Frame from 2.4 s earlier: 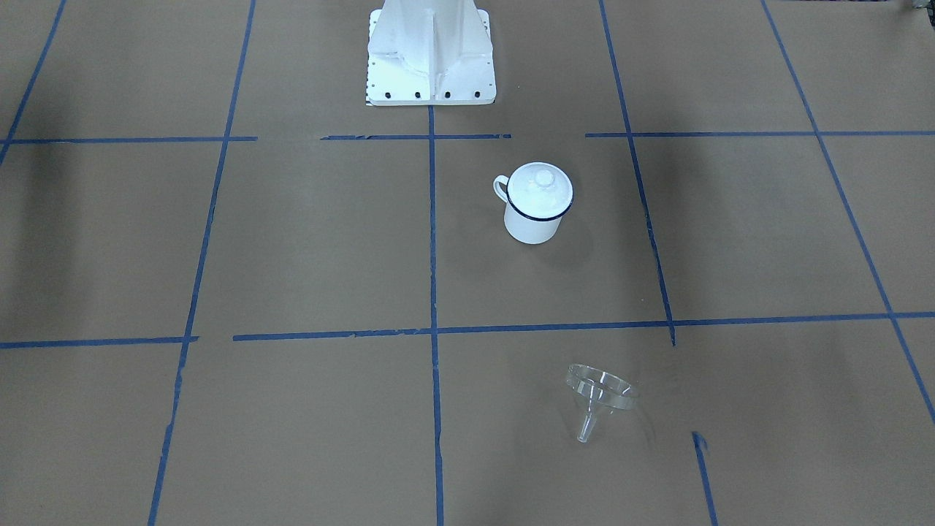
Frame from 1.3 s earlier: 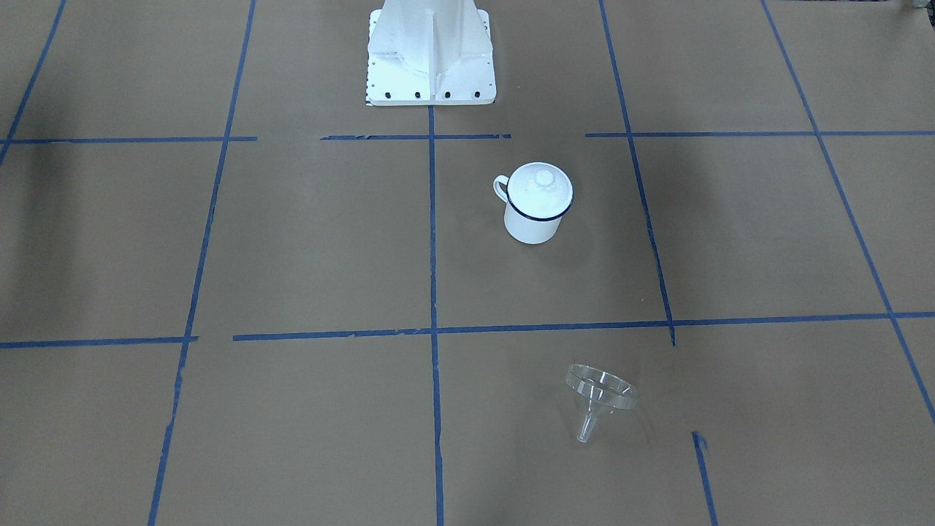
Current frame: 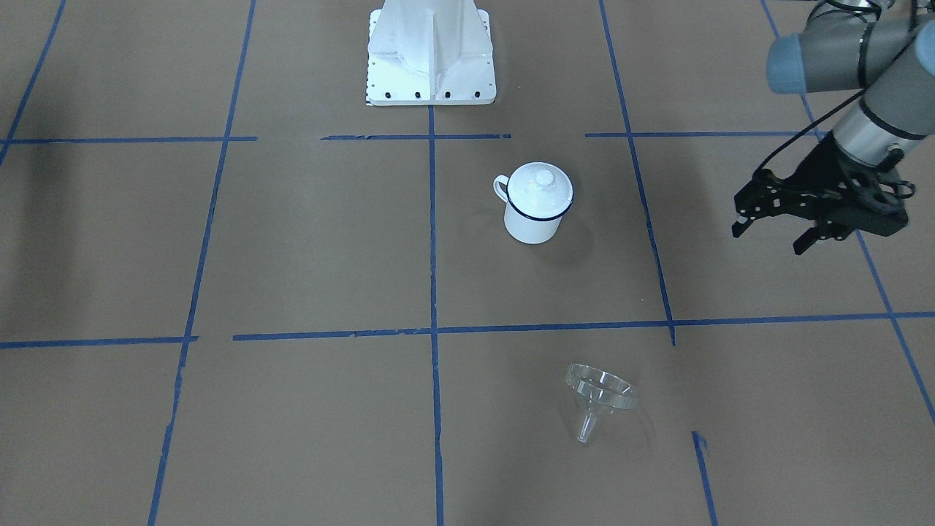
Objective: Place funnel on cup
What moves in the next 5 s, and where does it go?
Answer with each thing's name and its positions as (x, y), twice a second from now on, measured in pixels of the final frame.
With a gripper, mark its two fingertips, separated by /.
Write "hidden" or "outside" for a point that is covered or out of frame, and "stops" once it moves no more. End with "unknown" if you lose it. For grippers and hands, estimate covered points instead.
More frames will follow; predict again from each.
white round lid: (539, 188) (539, 188) (539, 188) (539, 188) (539, 188) (539, 188) (539, 188) (541, 188) (574, 177) (606, 166) (628, 164)
robot's left gripper: (797, 251)/(740, 235) (698, 231)/(641, 222) (609, 207)/(557, 205) (584, 178)/(532, 179) (574, 177)/(529, 178) (565, 179)/(522, 180) (564, 182)/(525, 183) (559, 184)/(533, 185) (567, 182)/(546, 183) (620, 146)/(598, 143) (650, 157)/(631, 155)

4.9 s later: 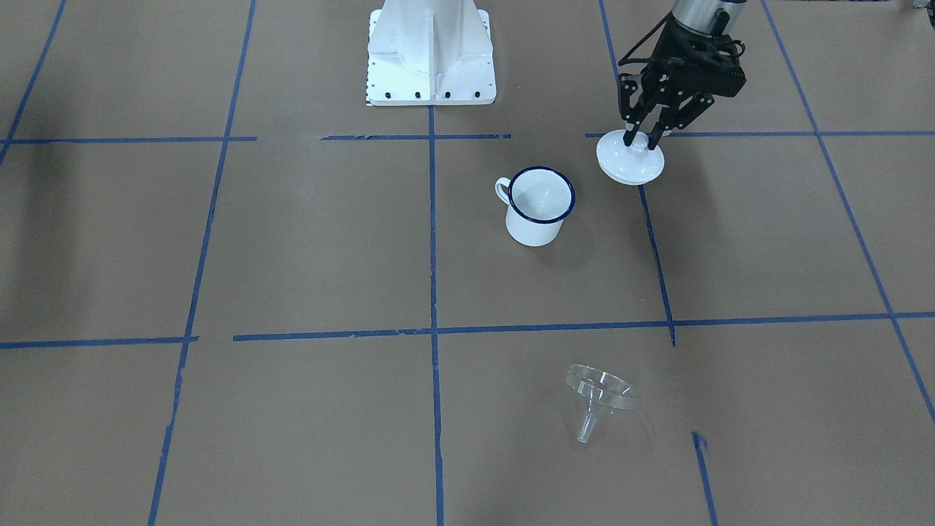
white round lid: (630, 158) (624, 179) (620, 194) (617, 196) stops
robot's left gripper: (648, 150)/(628, 147) (643, 176)/(625, 175) (636, 190)/(618, 189) (632, 193)/(615, 191) (634, 194)/(607, 192) (661, 191)/(612, 187) (634, 239)/(603, 248) (610, 335)/(594, 355) (600, 376)/(588, 398) (602, 389)/(595, 404) (607, 397)/(602, 406)

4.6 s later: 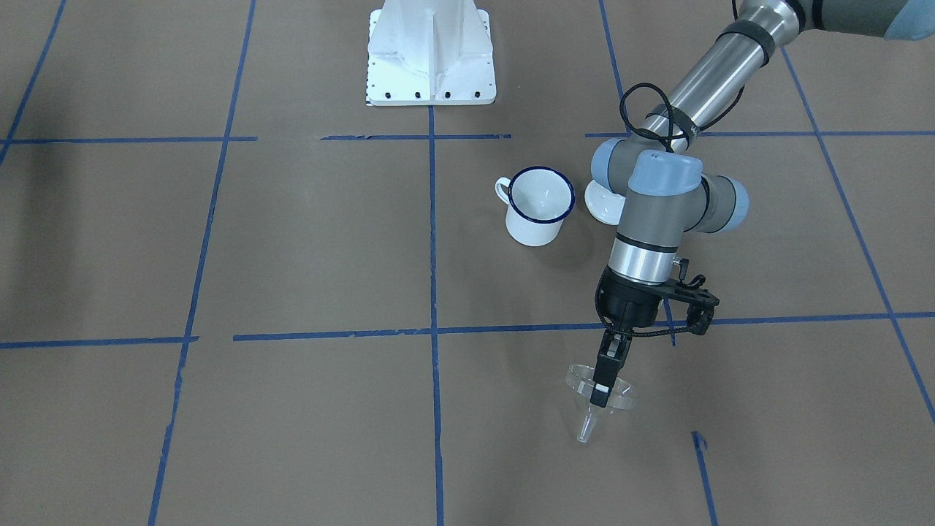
clear plastic funnel: (598, 397) (588, 390) (579, 382) (570, 374) (577, 296) (585, 214) (580, 170) (563, 177) (550, 186) (544, 189) (542, 190)
robot's left gripper: (603, 392)/(597, 405) (607, 397)/(603, 406) (601, 401)/(601, 402) (573, 374)/(573, 375) (550, 286)/(548, 287) (558, 193)/(556, 194) (552, 179)/(550, 180) (531, 184)/(529, 185) (519, 197)/(517, 197) stops

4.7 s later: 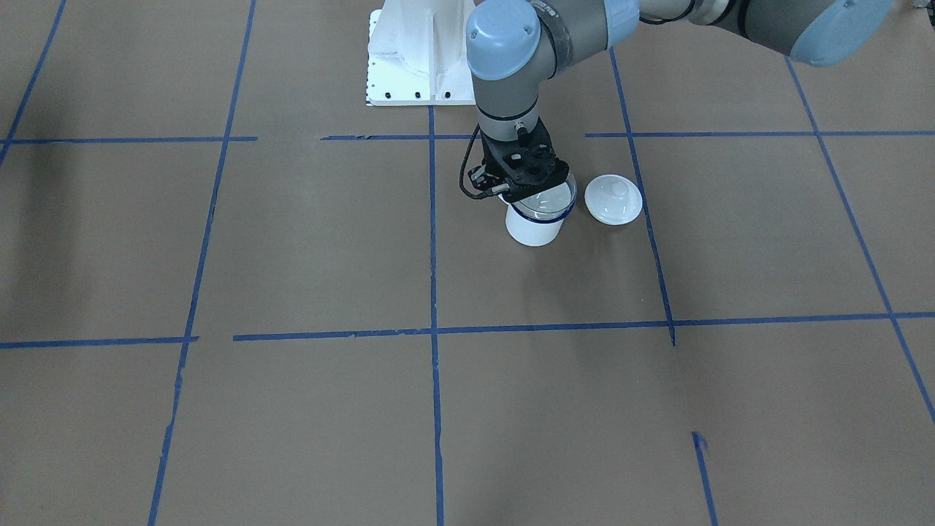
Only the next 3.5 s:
robot's left gripper: (518, 198)/(515, 199) (531, 193)/(505, 202) (603, 201)/(547, 203) (766, 232)/(707, 215) outside/(885, 196) outside outside outside

